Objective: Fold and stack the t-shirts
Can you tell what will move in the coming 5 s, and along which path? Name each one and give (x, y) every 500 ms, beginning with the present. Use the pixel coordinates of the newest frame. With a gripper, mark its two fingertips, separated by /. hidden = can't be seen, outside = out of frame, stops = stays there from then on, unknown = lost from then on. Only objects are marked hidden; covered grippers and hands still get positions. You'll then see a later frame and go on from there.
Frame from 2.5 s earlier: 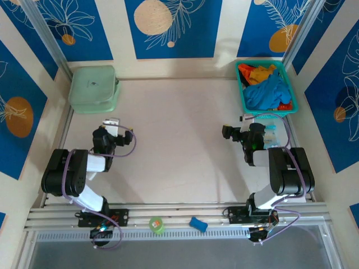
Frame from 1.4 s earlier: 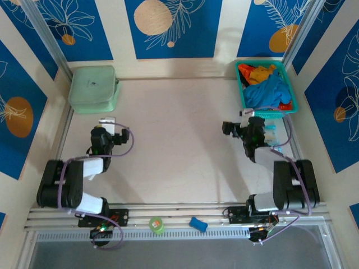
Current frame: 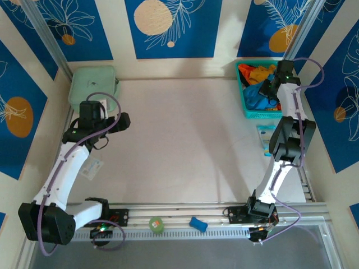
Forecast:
blue t-shirt: (266, 94) (235, 109) (204, 123) (198, 136) (200, 134) (201, 130) (202, 125) (201, 120) (199, 122) stops
robot's left gripper: (106, 123)/(126, 119) (106, 115)/(126, 110) (99, 115)/(120, 111) (122, 127)/(142, 127) (177, 146)/(193, 152) (192, 146)/(206, 152) (199, 133)/(200, 133) (191, 77)/(192, 77) (182, 76)/(197, 87) (167, 125)/(186, 134) (175, 151)/(193, 153)
robot's right gripper: (266, 94)/(266, 94) (247, 54)/(247, 54) (198, 88)/(198, 88) (213, 113)/(213, 113) (210, 114)/(227, 118) (224, 136)/(241, 141) (222, 144)/(237, 148) (218, 146)/(231, 149) (215, 148)/(228, 152) (217, 144)/(227, 148) (216, 142)/(224, 145)

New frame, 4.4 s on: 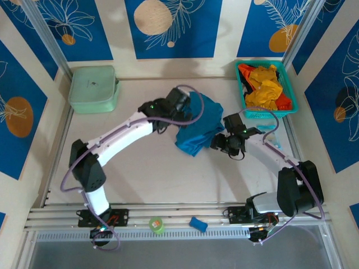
blue t-shirt: (199, 122) (199, 122) (199, 122) (196, 123) (188, 133) (183, 142) (182, 145) (181, 146) (179, 147) (189, 145) (198, 144)
robot's left gripper: (166, 107)/(186, 116) (172, 151)/(191, 154) (181, 149)/(193, 150) (181, 142)/(182, 142) (158, 118)/(158, 118) (147, 114)/(161, 121) (125, 116)/(144, 122) (151, 160)/(167, 165) (163, 175)/(175, 181) (159, 156)/(159, 156) (151, 147)/(152, 148)
robot's right gripper: (215, 146)/(226, 150) (217, 142)/(226, 145) (207, 145)/(214, 148) (209, 143)/(210, 143) (226, 150)/(226, 150) (201, 157)/(201, 157) (165, 171)/(171, 170) (197, 147)/(210, 150) (207, 162)/(218, 164) (215, 154)/(215, 154) (238, 142)/(239, 142)

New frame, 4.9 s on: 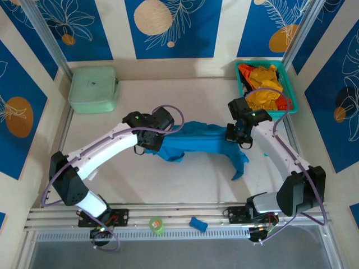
blue t-shirt: (196, 143) (205, 149) (210, 153) (209, 154) (209, 154) (205, 153) (196, 149) (187, 146) (182, 143) (183, 133) (181, 120)
robot's left gripper: (149, 143)/(149, 143) (166, 174)/(167, 174) (191, 171)/(204, 180) (159, 157)/(174, 160) (170, 153)/(180, 152) (170, 148)/(170, 148) (150, 124)/(151, 124) (145, 109)/(145, 109) (156, 105)/(156, 105) (158, 90)/(159, 90) (148, 81)/(148, 81)
robot's right gripper: (236, 139)/(237, 139) (240, 151)/(240, 151) (246, 148)/(248, 148) (228, 132)/(241, 132) (206, 125)/(217, 124) (203, 125)/(213, 124) (214, 124)/(214, 124) (223, 128)/(223, 128) (222, 133)/(223, 134) (226, 104)/(227, 104) (221, 89)/(221, 89)

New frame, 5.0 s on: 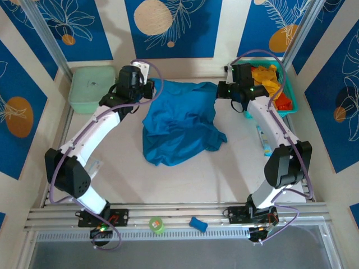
blue t-shirt: (181, 120) (189, 135) (196, 149) (201, 153) (201, 153) (200, 153) (201, 144) (205, 129) (200, 132) (189, 148) (189, 149)
robot's left gripper: (148, 81)/(148, 81) (177, 114)/(178, 114) (214, 169)/(214, 169) (225, 175)/(235, 191) (152, 136)/(171, 139) (148, 150)/(164, 147) (162, 133)/(163, 133) (164, 96)/(164, 96) (144, 81)/(145, 81) (128, 99)/(144, 102) (161, 94)/(180, 101)
robot's right gripper: (221, 89)/(221, 89) (224, 123)/(224, 123) (237, 123)/(237, 123) (235, 120)/(244, 123) (234, 130)/(245, 134) (227, 151)/(238, 155) (229, 154)/(229, 154) (242, 147)/(242, 147) (230, 151)/(231, 151) (216, 169)/(222, 171) (225, 140)/(234, 144)

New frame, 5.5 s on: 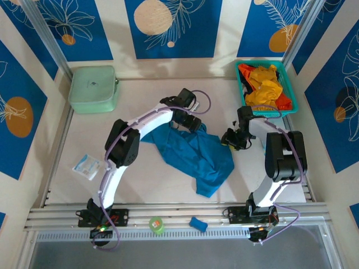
blue t-shirt: (188, 150) (188, 149) (191, 145) (191, 144) (193, 145) (197, 147) (197, 147) (197, 147) (197, 146) (194, 137) (198, 133)
robot's left gripper: (183, 119)/(196, 126) (190, 120)/(190, 120) (192, 98)/(192, 98) (188, 99)/(189, 99) (209, 95)/(209, 95) (197, 96)/(213, 105) (166, 120)/(181, 125) (164, 122)/(176, 125) (167, 121)/(170, 122) (165, 83)/(165, 83) (152, 98)/(153, 98)
robot's right gripper: (224, 144)/(230, 147) (229, 141)/(229, 141) (232, 139)/(232, 139) (232, 139)/(232, 139) (238, 146)/(238, 146) (245, 156)/(245, 156) (246, 159)/(246, 159) (245, 161)/(245, 161) (244, 161)/(244, 161) (244, 157)/(245, 157) (248, 146)/(248, 146)

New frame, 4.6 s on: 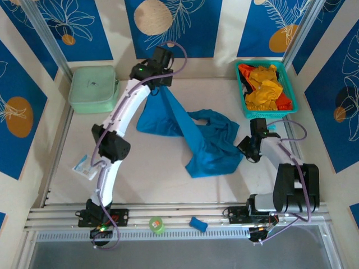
blue t-shirt: (193, 132) (199, 133) (192, 141) (191, 142) (190, 143) (189, 142) (185, 139) (182, 135) (176, 126) (171, 115) (171, 117)
robot's left gripper: (162, 76)/(163, 77) (154, 114)/(155, 114) (146, 157)/(158, 160) (136, 127)/(156, 128) (141, 123)/(153, 122) (149, 118)/(150, 118) (139, 102)/(139, 102) (132, 102)/(133, 102) (122, 88)/(123, 88) (116, 81)/(133, 83) (114, 97)/(135, 98)
robot's right gripper: (245, 153)/(245, 153) (248, 145)/(248, 145) (247, 145)/(247, 145) (248, 141)/(250, 143) (221, 111)/(232, 112) (212, 109)/(217, 109) (216, 97)/(216, 97) (224, 86)/(224, 86) (229, 79)/(229, 79) (218, 85)/(228, 86) (209, 122)/(217, 123)

